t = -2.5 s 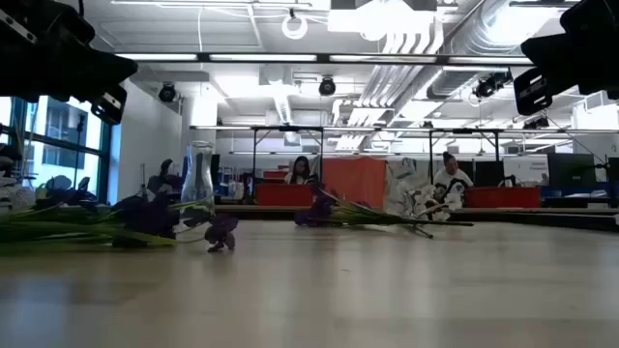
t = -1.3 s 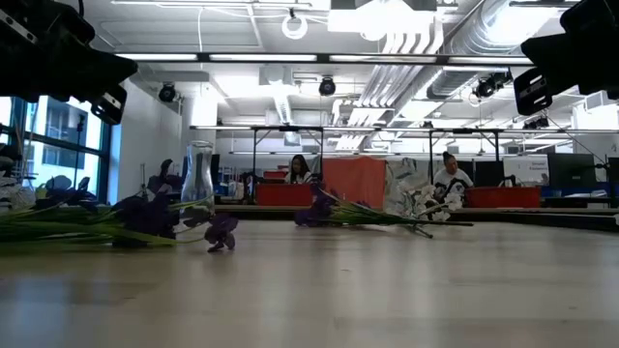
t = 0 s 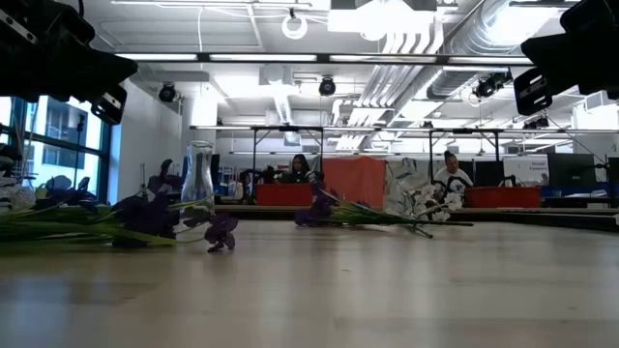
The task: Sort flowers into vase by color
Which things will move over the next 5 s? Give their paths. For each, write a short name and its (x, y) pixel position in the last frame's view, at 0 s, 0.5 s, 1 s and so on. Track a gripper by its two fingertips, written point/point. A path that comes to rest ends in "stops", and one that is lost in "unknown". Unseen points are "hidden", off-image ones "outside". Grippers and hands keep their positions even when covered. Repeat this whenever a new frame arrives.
short purple flower bunch: (350, 210) (350, 210) (350, 210) (350, 210) (350, 210) (350, 210) (350, 210) (313, 127) (275, 77) (241, 63) (207, 49)
robot's right gripper: (526, 50)/(526, 50) (526, 49)/(526, 49) (506, 53)/(506, 53) (483, 2)/(483, 2) (389, 84)/(390, 85) (371, 181)/(388, 190) (360, 218)/(378, 222) (342, 186)/(344, 188) (250, 17)/(250, 17) (205, 28)/(205, 28) (194, 54)/(194, 54)

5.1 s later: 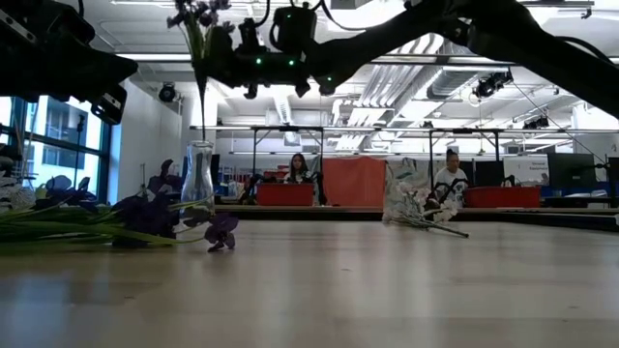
short purple flower bunch: (200, 46) (202, 78) (197, 114) stops
robot's left gripper: (136, 69)/(136, 69) (136, 69)/(136, 69) (136, 69)/(136, 69) (136, 69)/(136, 69) (136, 69)/(136, 69) (133, 9)/(133, 9) outside outside outside outside outside
robot's right gripper: (194, 61)/(194, 61) (192, 80)/(197, 83) (213, 92)/(225, 99) (283, 112)/(288, 122) (326, 118)/(324, 137) (393, 97)/(401, 122) (423, 78)/(429, 101) (444, 54)/(440, 75) (438, 51)/(438, 74) (433, 60)/(437, 78) (432, 63)/(437, 80)

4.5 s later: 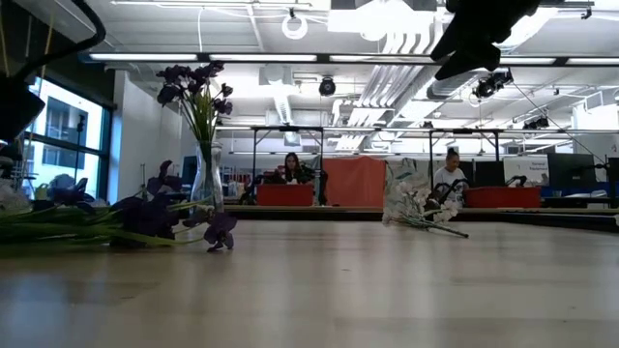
tall purple flower bunch: (118, 218) (126, 219) (130, 219) (130, 219) (155, 189) (187, 27) (192, 35) (198, 42) (200, 48) (198, 52) (196, 56)
robot's left gripper: outside outside outside outside outside outside outside (245, 18)/(245, 18) (204, 56)/(204, 56) (197, 54)/(197, 54) (202, 75)/(202, 75)
robot's right gripper: (433, 60)/(437, 78) (432, 63)/(437, 80) (432, 63)/(437, 80) (432, 63)/(437, 80) (432, 64)/(438, 80) (425, 65)/(433, 81) (418, 63)/(426, 79) stops

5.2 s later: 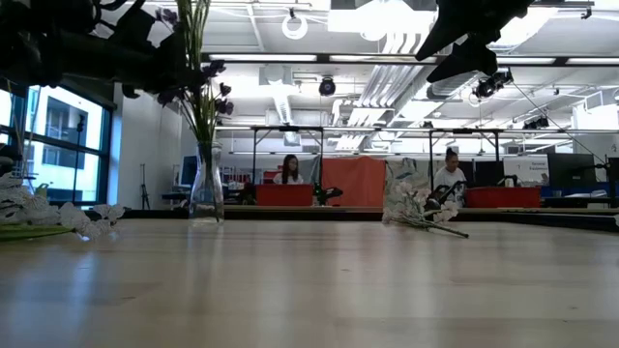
tall purple flower bunch: (195, 58) (193, 73) (192, 82) (191, 93) stops
leafy white flower bunch: (46, 213) (46, 213) (46, 213) (46, 213) (46, 213) (46, 213) (46, 213) (88, 165) (157, 86) (203, 32) (216, 19)
robot's left gripper: (201, 78)/(203, 77) (198, 97)/(210, 90) (183, 114)/(196, 106) (151, 127)/(161, 122) (81, 141)/(83, 109) outside outside outside outside outside (218, 1)/(218, 0)
robot's right gripper: (418, 61)/(429, 81) (418, 61)/(429, 81) (418, 61)/(429, 81) (417, 60)/(429, 82) (418, 60)/(429, 81) (412, 53)/(423, 75) (411, 54)/(421, 73) (412, 55)/(421, 73) (412, 55)/(421, 73) (410, 54)/(420, 72) (400, 45)/(410, 65)

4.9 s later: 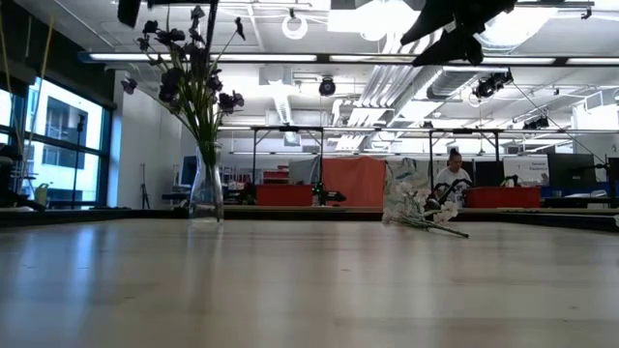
leafy white flower bunch: (212, 17) (218, 28) (207, 40) (224, 36) (326, 25) (356, 31) (357, 38) (357, 41) hidden hidden hidden
robot's left gripper: outside outside (214, 47)/(214, 47) (226, 25)/(226, 25) outside outside outside outside (332, 9)/(336, 0) (272, 49)/(279, 29) (269, 46)/(277, 24)
robot's right gripper: (402, 44)/(413, 64) (390, 63)/(401, 81) (386, 53)/(397, 72) (389, 49)/(398, 68) outside/(420, 23) outside outside outside outside outside outside

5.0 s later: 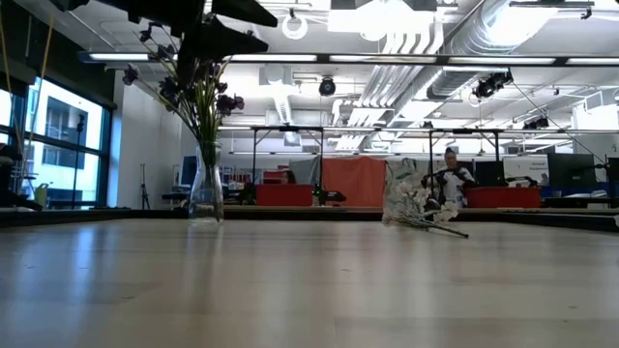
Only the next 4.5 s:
robot's right gripper: outside outside outside outside outside outside outside outside outside (530, 122)/(537, 148)

